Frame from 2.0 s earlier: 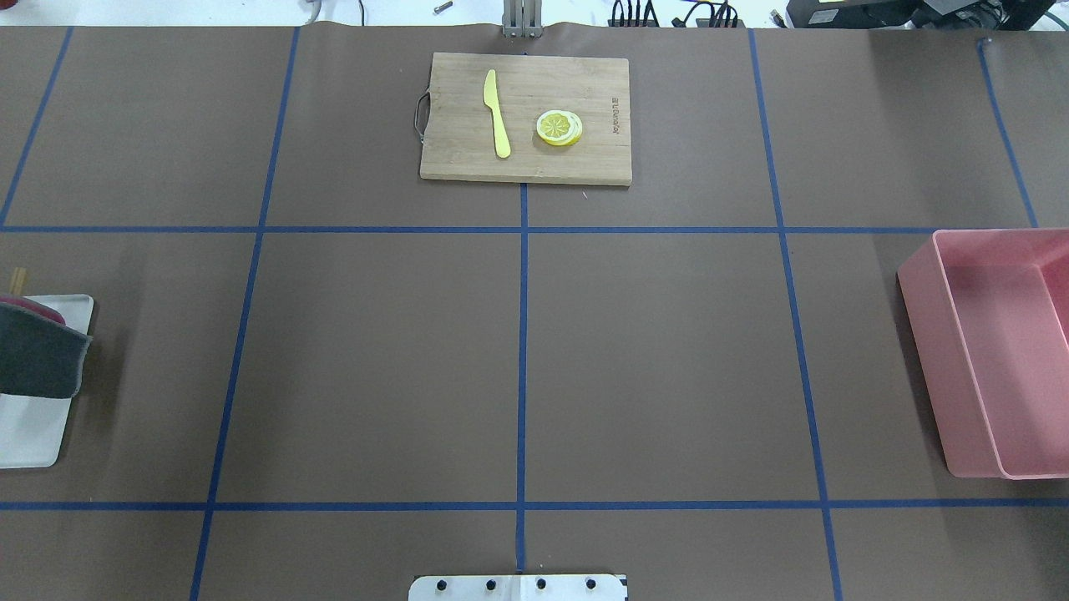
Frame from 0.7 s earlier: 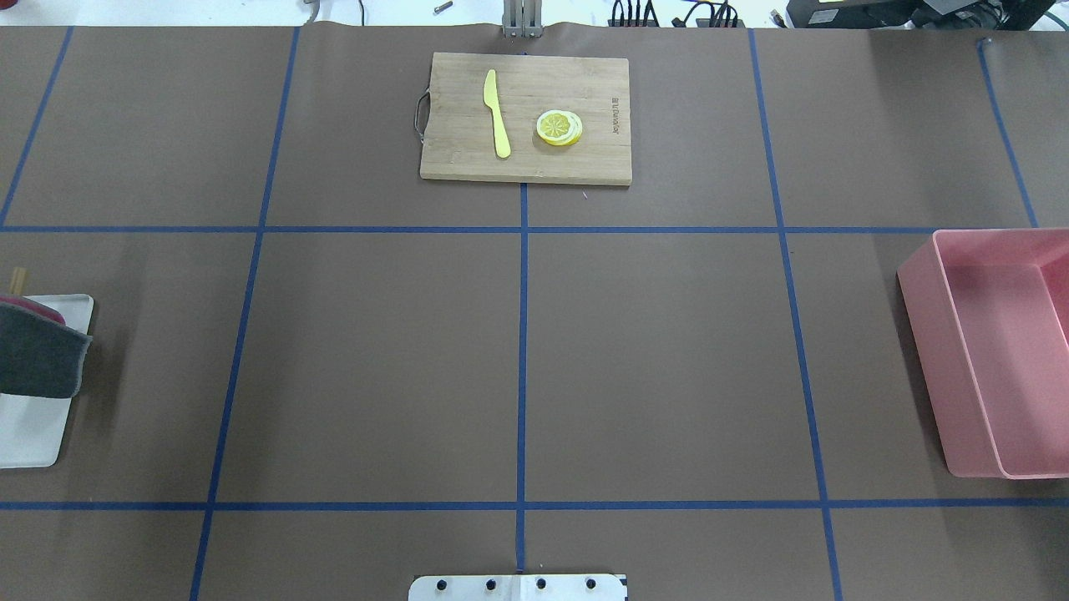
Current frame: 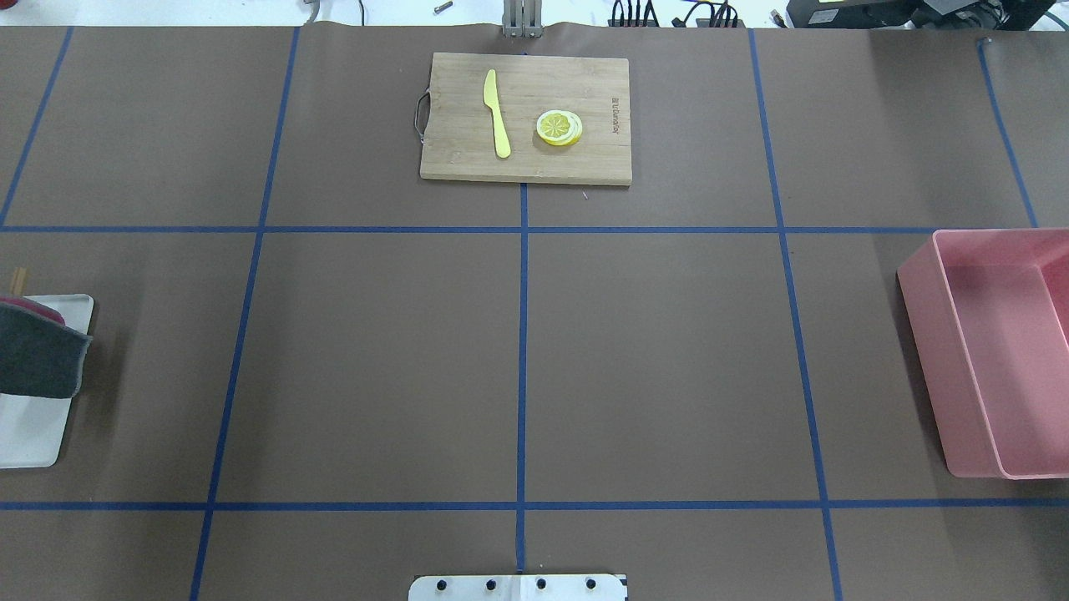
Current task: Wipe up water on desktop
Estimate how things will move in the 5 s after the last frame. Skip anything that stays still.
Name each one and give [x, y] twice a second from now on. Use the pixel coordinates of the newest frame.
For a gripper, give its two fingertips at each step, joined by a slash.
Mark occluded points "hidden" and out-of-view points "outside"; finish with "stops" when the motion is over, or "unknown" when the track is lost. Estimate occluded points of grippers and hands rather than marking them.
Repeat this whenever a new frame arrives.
dark grey cloth: [35, 347] [35, 347] [35, 347] [35, 347] [35, 347] [33, 350] [33, 346] [55, 289] [109, 242] [379, 237] [455, 274]
robot's left gripper: outside outside outside outside outside outside outside outside [119, 206]/[121, 205] [347, 205]/[349, 203] [459, 243]/[461, 241]
robot's right gripper: outside outside outside outside outside outside outside [1049, 294]/outside [869, 267]/[923, 261] [702, 272]/[759, 259] [610, 302]/[670, 274]

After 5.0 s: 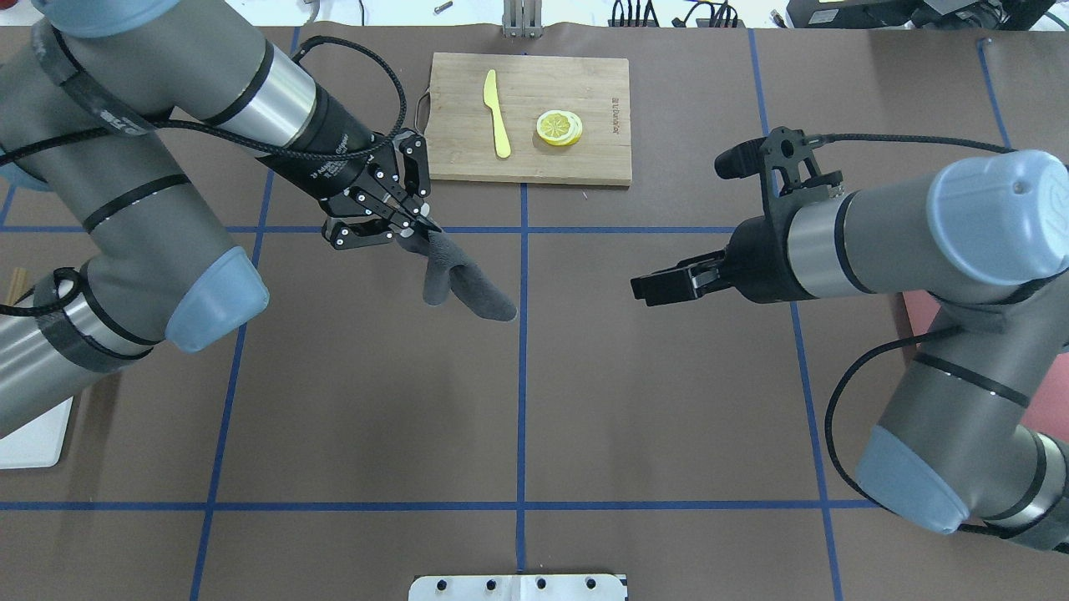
dark grey cloth: [458, 275] [529, 296] [557, 315] [569, 333] [575, 344] [575, 349] [573, 350] [588, 350] [644, 342] [699, 334] [742, 365]
robot's left gripper: [462, 244]/[464, 242] [507, 258]/[508, 256] [529, 272]/[531, 270] [544, 294]/[546, 292] [554, 315]/[556, 312] [557, 322]/[559, 319] [552, 325]/[554, 322] [521, 305]/[533, 287] [434, 238]/[472, 164] [348, 215]/[391, 145] [270, 214]/[315, 153]
robot's right gripper: [607, 304]/[667, 275] [564, 351]/[627, 312] [548, 372]/[612, 331] [541, 373]/[606, 332] [539, 374]/[600, 337] [557, 361]/[568, 355] [559, 361]/[563, 360] [556, 362]/[560, 360] [588, 351]/[592, 350] [685, 335]/[690, 336] [751, 352]/[755, 353]

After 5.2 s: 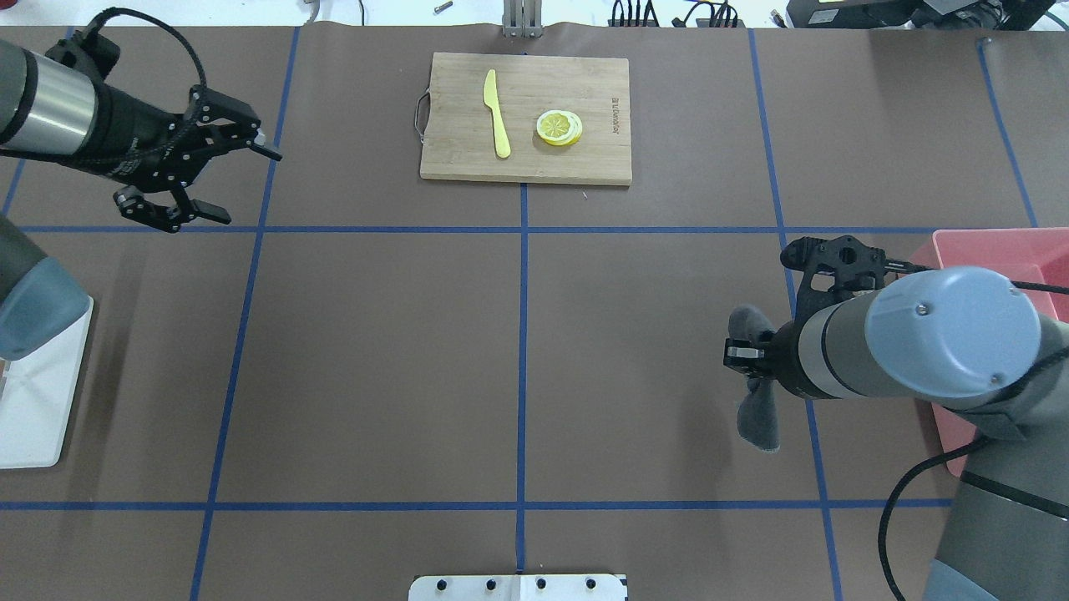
dark grey cloth: [755, 377] [706, 415] [627, 433] [589, 431] [670, 419] [745, 419] [705, 432] [673, 440] [784, 425] [757, 431] [799, 403]
robot's left gripper: [235, 216]/[282, 159] [102, 226]/[154, 182] [58, 219]/[111, 177] [47, 214]/[100, 171] [24, 204]/[78, 163] outside/[25, 156] outside/[15, 155] stops
robot's right gripper: [751, 367]/[755, 368] [703, 405]/[707, 405] [608, 424]/[612, 424] [570, 412]/[574, 413] [708, 388]/[712, 388] [774, 390]/[778, 390] [681, 411]/[685, 411] [643, 413]/[647, 413] [806, 409]/[810, 409] [710, 415]/[713, 415] [644, 406]/[648, 406]

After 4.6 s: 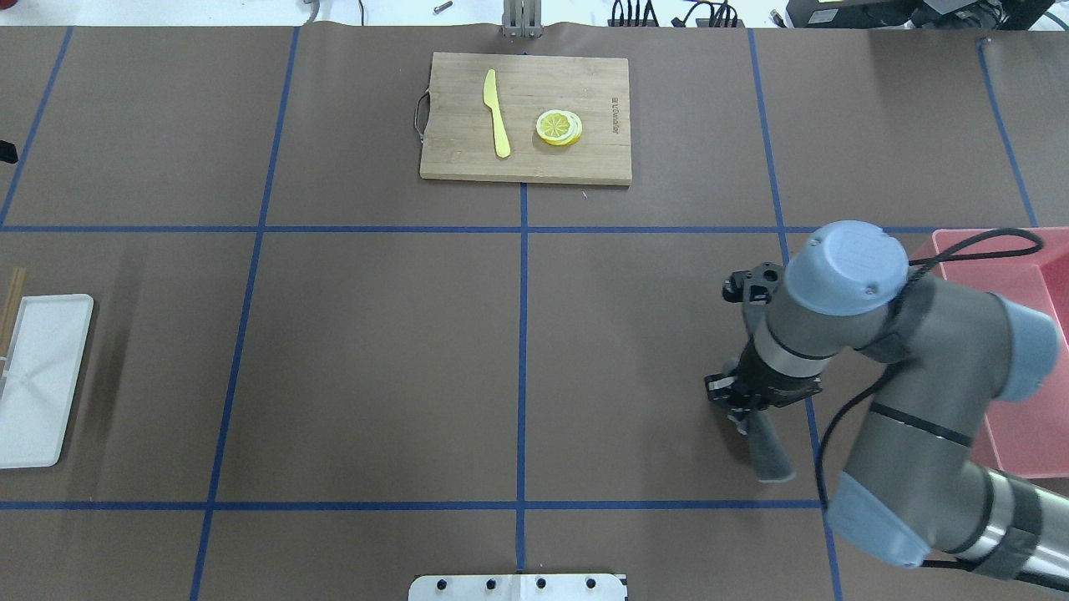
dark grey cloth: [757, 431] [810, 397] [871, 361] [1054, 304] [1064, 297] [1031, 363] stops
robot's left gripper: outside/[13, 159] outside/[13, 160] outside/[13, 160] outside/[13, 159] outside/[13, 159] outside/[10, 162] outside outside outside outside outside
robot's right gripper: [679, 416]/[682, 415] [663, 396]/[667, 397] [868, 350]/[872, 349] outside outside outside outside outside outside outside outside

